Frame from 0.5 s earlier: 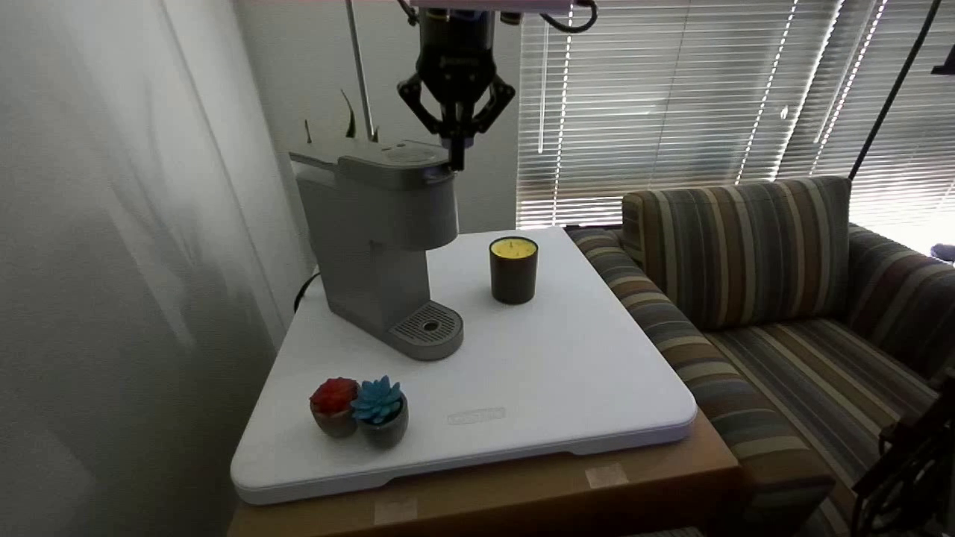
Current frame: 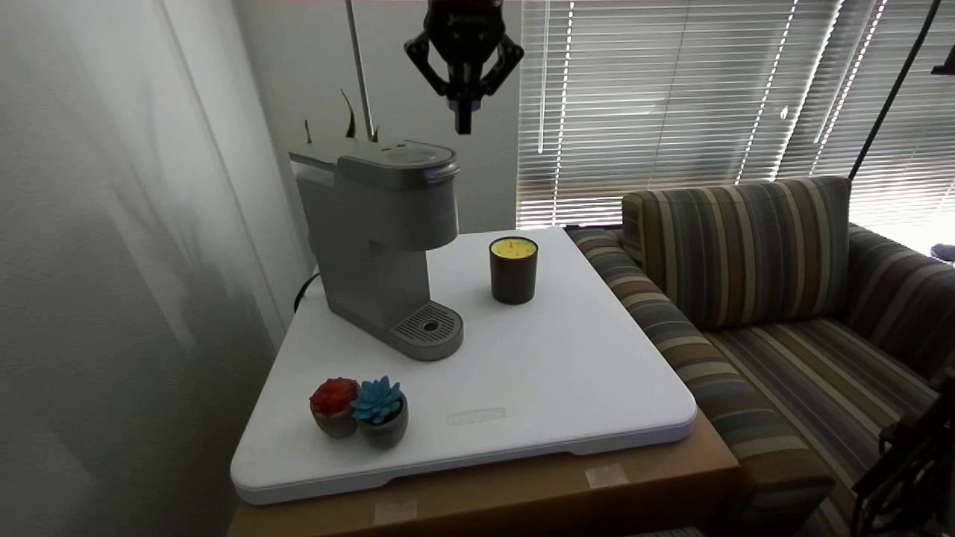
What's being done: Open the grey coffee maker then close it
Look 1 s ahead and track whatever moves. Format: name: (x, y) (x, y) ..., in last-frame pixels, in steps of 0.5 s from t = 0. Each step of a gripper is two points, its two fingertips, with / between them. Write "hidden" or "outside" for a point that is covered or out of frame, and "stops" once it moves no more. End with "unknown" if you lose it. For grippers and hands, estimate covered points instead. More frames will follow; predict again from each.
black robot gripper: (461, 133)/(467, 133) (456, 113)/(470, 113) (449, 104)/(475, 104)

